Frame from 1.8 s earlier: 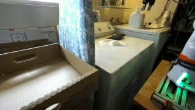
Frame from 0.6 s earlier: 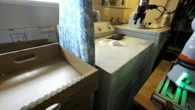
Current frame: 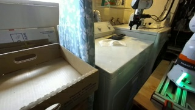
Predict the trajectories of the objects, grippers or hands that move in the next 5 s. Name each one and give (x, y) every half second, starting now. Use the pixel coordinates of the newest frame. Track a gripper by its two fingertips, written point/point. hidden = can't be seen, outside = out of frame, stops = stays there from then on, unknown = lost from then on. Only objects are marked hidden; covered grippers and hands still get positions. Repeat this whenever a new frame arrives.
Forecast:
gripper: (136, 30)/(131, 30) (132, 31)/(127, 31) (129, 33)/(123, 32) (125, 33)/(120, 31) (122, 34)/(117, 31) (119, 36)/(115, 33) (118, 36)/(114, 33) (116, 35)/(113, 32) (116, 34)/(114, 32) (115, 34)/(115, 33) (114, 33)/(115, 33)

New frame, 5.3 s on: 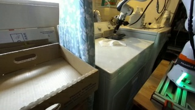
gripper: (114, 33)/(115, 33) (114, 33)/(116, 34) (115, 34)/(118, 35) (115, 34)/(118, 35) (116, 34)/(119, 35) (116, 35)/(120, 35) (116, 35)/(120, 35) (116, 34)/(119, 35) (115, 34)/(119, 35) (116, 35)/(120, 35) (117, 35)/(121, 35)

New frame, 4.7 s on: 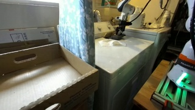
gripper: (117, 35)/(121, 35) (117, 35)/(121, 36) (117, 36)/(121, 36) (117, 35)/(120, 35) (117, 35)/(120, 36) (117, 34)/(119, 35) (114, 32)/(116, 34) (113, 33)/(114, 36) (113, 32)/(114, 34) (114, 33)/(116, 33) (115, 34)/(117, 35)

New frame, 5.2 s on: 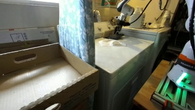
gripper: (115, 34)/(117, 35) (115, 35)/(118, 34) (116, 35)/(119, 35) (116, 35)/(119, 35) (116, 35)/(119, 35) (116, 36)/(119, 36) (116, 36)/(119, 36) (116, 35)/(119, 35) (116, 35)/(118, 35) (115, 34)/(116, 35) (113, 34)/(113, 36)

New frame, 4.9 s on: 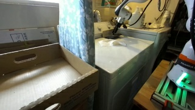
gripper: (113, 34)/(113, 36) (113, 34)/(113, 35) (114, 33)/(116, 34) (116, 34)/(118, 35) (116, 34)/(119, 35) (116, 34)/(119, 35) (116, 34)/(119, 35) (116, 33)/(118, 34) stops

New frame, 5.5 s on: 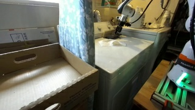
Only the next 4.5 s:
gripper: (115, 34)/(117, 35) (115, 34)/(116, 36) (113, 34)/(113, 36) (114, 33)/(115, 35) (117, 34)/(119, 34) (117, 34)/(119, 35) stops

